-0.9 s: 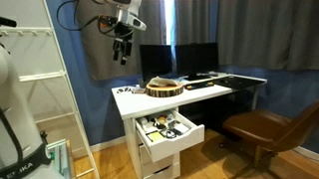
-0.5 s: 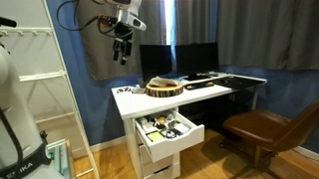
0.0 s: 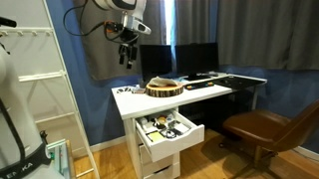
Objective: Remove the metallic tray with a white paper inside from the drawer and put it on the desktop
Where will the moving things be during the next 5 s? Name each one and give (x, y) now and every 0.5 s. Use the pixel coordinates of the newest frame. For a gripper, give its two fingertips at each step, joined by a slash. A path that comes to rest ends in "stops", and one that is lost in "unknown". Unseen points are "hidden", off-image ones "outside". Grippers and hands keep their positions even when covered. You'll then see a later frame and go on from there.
gripper: (129, 69)/(123, 65) (148, 87)/(141, 83) (167, 101)/(159, 97) (173, 109)/(164, 105) (173, 110)/(164, 106) (177, 120)/(168, 115) (184, 127)/(176, 121) (185, 130)/(182, 127) (188, 132)/(185, 131) stops

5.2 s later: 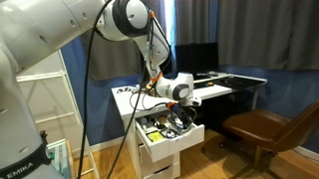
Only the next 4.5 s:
metallic tray with white paper: (179, 125) (177, 119) (169, 108) (158, 103) (146, 97) (145, 97) (151, 99) (154, 101) stops
gripper: (186, 129)/(185, 129) (187, 124)/(187, 124) (180, 114)/(179, 114) (162, 101)/(162, 100) (148, 97)/(148, 97) (150, 99)/(150, 99) (156, 102)/(156, 101) (158, 103)/(157, 102) (162, 99)/(157, 97) (167, 100)/(157, 96)

